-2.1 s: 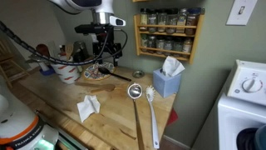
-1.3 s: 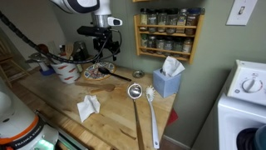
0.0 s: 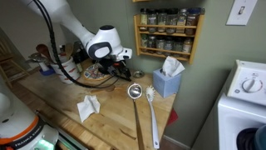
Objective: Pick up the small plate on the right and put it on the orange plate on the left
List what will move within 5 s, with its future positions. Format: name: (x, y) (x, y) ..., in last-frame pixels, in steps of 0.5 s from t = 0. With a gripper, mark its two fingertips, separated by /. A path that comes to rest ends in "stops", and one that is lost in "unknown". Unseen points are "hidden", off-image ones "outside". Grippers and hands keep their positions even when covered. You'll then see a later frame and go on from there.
gripper: (128, 79)/(121, 73) (130, 80)/(124, 72) (129, 80)/(124, 72) (130, 82)/(127, 71) (133, 83)/(131, 72) (135, 79)/(134, 72) (135, 78)/(135, 73) (135, 77)/(135, 75) (136, 76)/(136, 74) (134, 74)/(134, 73) (129, 73)/(129, 72)

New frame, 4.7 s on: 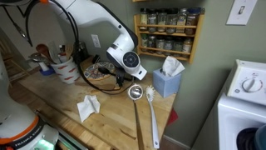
small metal plate: hidden hidden (122, 70) (118, 66) (114, 64) (112, 64) (110, 64) (109, 66) (108, 67) stops
gripper: (132, 73)/(132, 72) (127, 72)/(126, 71) (115, 68)/(114, 67) (105, 64)/(104, 63) (104, 64)/(103, 63) (100, 65)/(99, 64) (99, 63)/(98, 62) (103, 64)/(102, 63) (106, 67)/(105, 66) (107, 68)/(107, 67) (108, 69)/(107, 67)

